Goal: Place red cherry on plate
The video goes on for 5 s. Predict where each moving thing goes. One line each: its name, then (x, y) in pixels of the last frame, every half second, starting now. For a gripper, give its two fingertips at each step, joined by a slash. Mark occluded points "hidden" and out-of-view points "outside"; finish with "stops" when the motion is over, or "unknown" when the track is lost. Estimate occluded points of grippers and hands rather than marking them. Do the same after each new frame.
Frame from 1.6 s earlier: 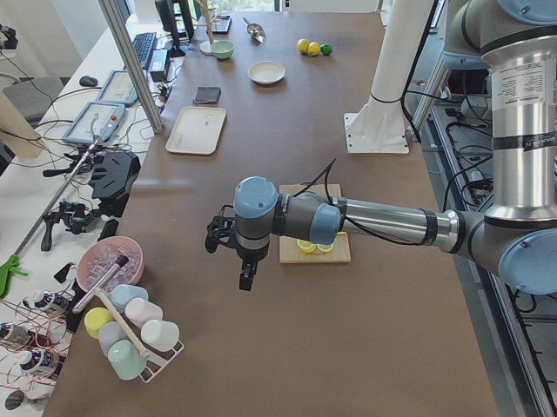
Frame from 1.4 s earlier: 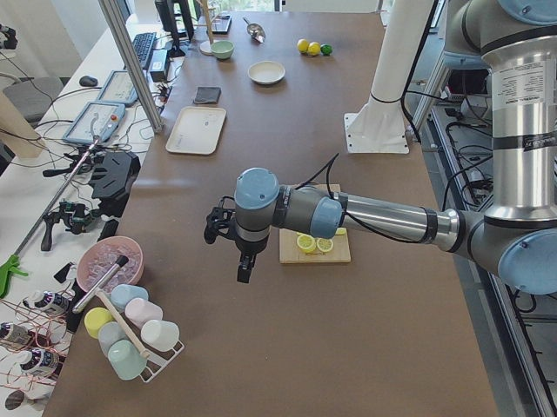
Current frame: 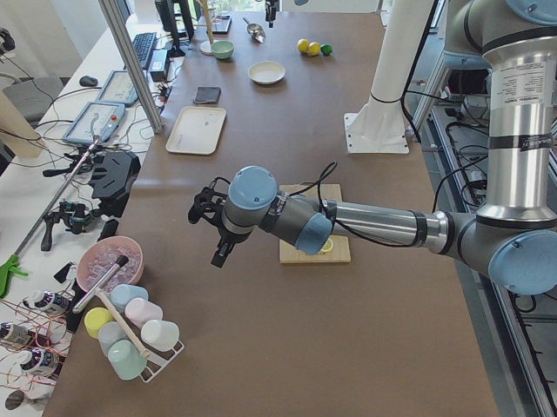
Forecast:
cream round plate: (266, 72) (266, 72) (266, 72) (266, 74) (265, 77) (268, 89) (278, 116) (281, 126) (282, 131) (284, 136) (284, 136)
robot's left gripper: (219, 260)/(234, 232) (218, 260)/(234, 232) (218, 260)/(233, 232) (218, 260)/(233, 232) (218, 261)/(233, 233) (219, 262)/(234, 234) (219, 263)/(234, 235) (219, 263)/(234, 235) (220, 263)/(234, 235) (223, 248)/(234, 220) (252, 224)/(257, 198)
robot's right gripper: (271, 29)/(267, 23) (269, 51)/(268, 45) (268, 67)/(269, 61) (268, 67)/(268, 66) (266, 66)/(266, 66) (267, 81)/(268, 81) (279, 108)/(279, 107) (287, 121)/(287, 121) (283, 122)/(283, 120) (265, 100)/(268, 94) (258, 58)/(260, 51)

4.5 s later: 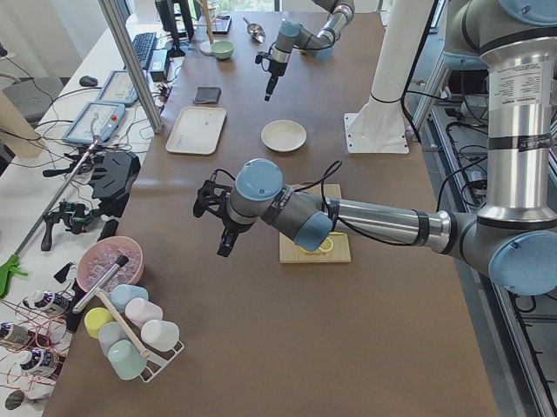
dark red cherry pair: hidden hidden (312, 206) (312, 206) (312, 206) (312, 206) (312, 206) (308, 196) (300, 177) (295, 161) (289, 147)
robot's left gripper: (222, 249)/(234, 221) (251, 225)/(256, 199) (282, 211)/(285, 189) (301, 209)/(304, 190) (312, 210)/(314, 199) (316, 210)/(318, 201) (318, 211)/(319, 206) (316, 203)/(317, 201) (306, 174)/(306, 172) (292, 142)/(292, 141) (286, 129)/(286, 124)
robot's right gripper: (266, 102)/(269, 96) (258, 59)/(260, 53) (263, 30)/(262, 23) (270, 22)/(268, 14) (271, 21)/(269, 14) (271, 21)/(269, 14) (271, 21)/(269, 14) (272, 21)/(270, 14) (276, 19)/(273, 11) stops

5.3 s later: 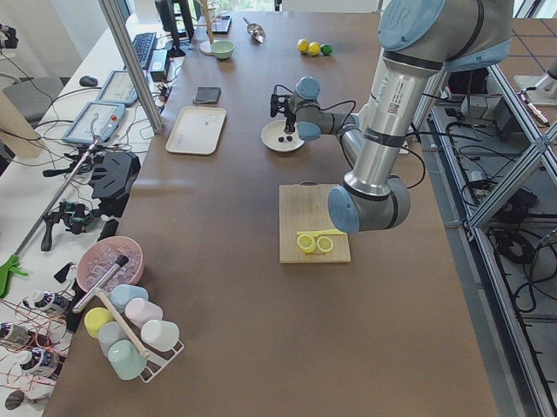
robot's left gripper: (286, 133)/(286, 119) (273, 141)/(275, 122) (252, 193)/(254, 174) (237, 255)/(243, 230) (243, 297)/(250, 266) (258, 312)/(262, 279) (260, 312)/(264, 279) stops
robot's right gripper: (277, 11)/(276, 4) (280, 4)/outside (287, 7)/outside (289, 7)/(289, 0) (289, 8)/(289, 1) (289, 8)/(289, 1) (289, 8)/(289, 1) (289, 8)/(289, 1) (289, 9)/(289, 2) stops

